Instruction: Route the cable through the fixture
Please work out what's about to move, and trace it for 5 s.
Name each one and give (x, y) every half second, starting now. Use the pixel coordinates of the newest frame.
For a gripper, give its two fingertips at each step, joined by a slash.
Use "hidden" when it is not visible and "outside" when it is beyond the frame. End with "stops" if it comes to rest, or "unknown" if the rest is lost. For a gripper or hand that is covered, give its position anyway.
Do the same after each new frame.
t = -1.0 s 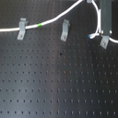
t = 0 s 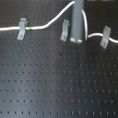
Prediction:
white cable with colored bands: (63, 11) (63, 5) (62, 8) (61, 12) (60, 14) (60, 14) (59, 16) (60, 23) (60, 26) stops
robot gripper: (79, 6)/(78, 2) (69, 9)/(68, 5) (64, 14)/(63, 10) (61, 16)/(61, 12) (59, 17)/(59, 13) (58, 18)/(59, 14) (56, 18)/(56, 14) (57, 27)/(57, 22) (57, 28)/(57, 23) stops

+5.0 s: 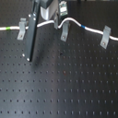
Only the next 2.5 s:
white cable with colored bands: (60, 26) (60, 24) (59, 21) (59, 20) (59, 21) (59, 22)
robot gripper: (56, 28)/(57, 24) (57, 25)/(57, 21) (58, 23)/(58, 18) (58, 21)/(58, 16) (57, 22)/(57, 17) (56, 22)/(57, 18)

